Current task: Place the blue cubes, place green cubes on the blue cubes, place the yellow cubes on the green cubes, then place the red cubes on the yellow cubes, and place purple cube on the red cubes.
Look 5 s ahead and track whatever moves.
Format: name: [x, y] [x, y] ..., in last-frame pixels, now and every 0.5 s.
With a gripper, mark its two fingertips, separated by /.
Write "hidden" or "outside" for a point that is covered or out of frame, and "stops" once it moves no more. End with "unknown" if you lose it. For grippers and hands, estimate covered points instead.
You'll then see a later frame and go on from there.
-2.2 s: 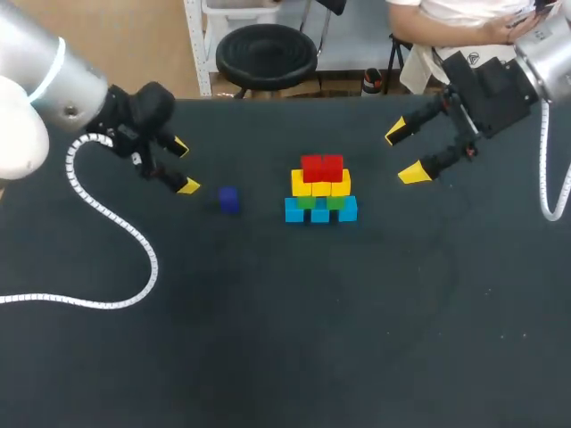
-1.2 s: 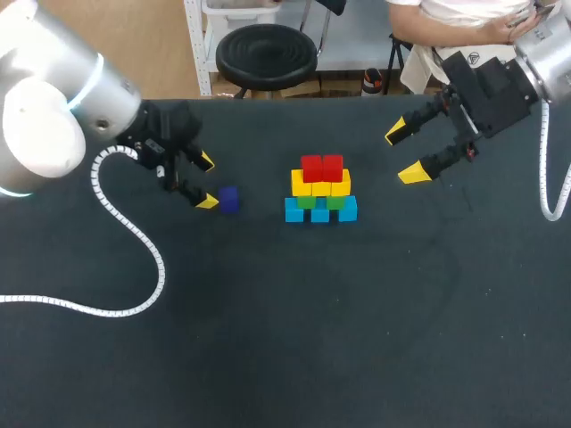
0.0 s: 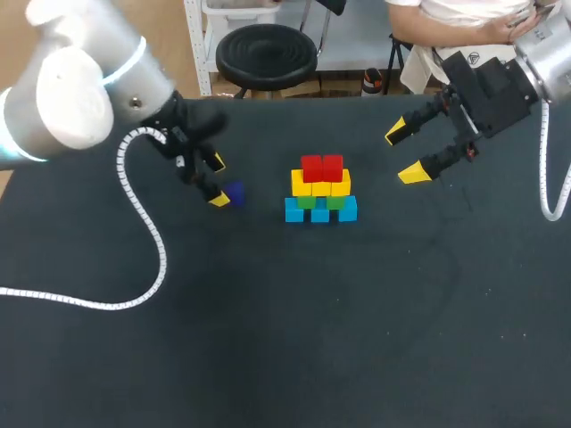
purple cube: [235, 194] [235, 194] [236, 194] [234, 183] [234, 165] [232, 160] [231, 160] [245, 164] [273, 169] [286, 167] [301, 167]
robot's left gripper: [220, 170]/[224, 202] [223, 170]/[230, 202] [228, 173]/[235, 204] [229, 181]/[231, 192] [225, 156]/[227, 169] [228, 151]/[229, 164] [228, 151]/[228, 165] [239, 150]/[240, 165] [264, 162]/[265, 177] [283, 158]/[284, 173] [283, 158]/[284, 173]

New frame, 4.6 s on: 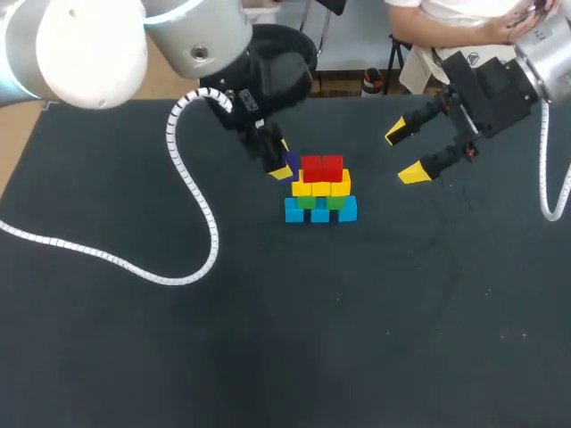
purple cube: [287, 167] [304, 167] [321, 168] [333, 167] [332, 168] [332, 169] [334, 163] [330, 163] [327, 163] [327, 158] [325, 156]
robot's left gripper: [283, 158]/[284, 173] [283, 158]/[284, 173] [301, 145]/[305, 158] [329, 149]/[333, 160] [330, 155]/[334, 168] [326, 161]/[329, 175] [329, 154]/[332, 168] [326, 155]/[328, 167] [324, 155]/[326, 168] [323, 149]/[324, 162] [322, 147]/[324, 160]

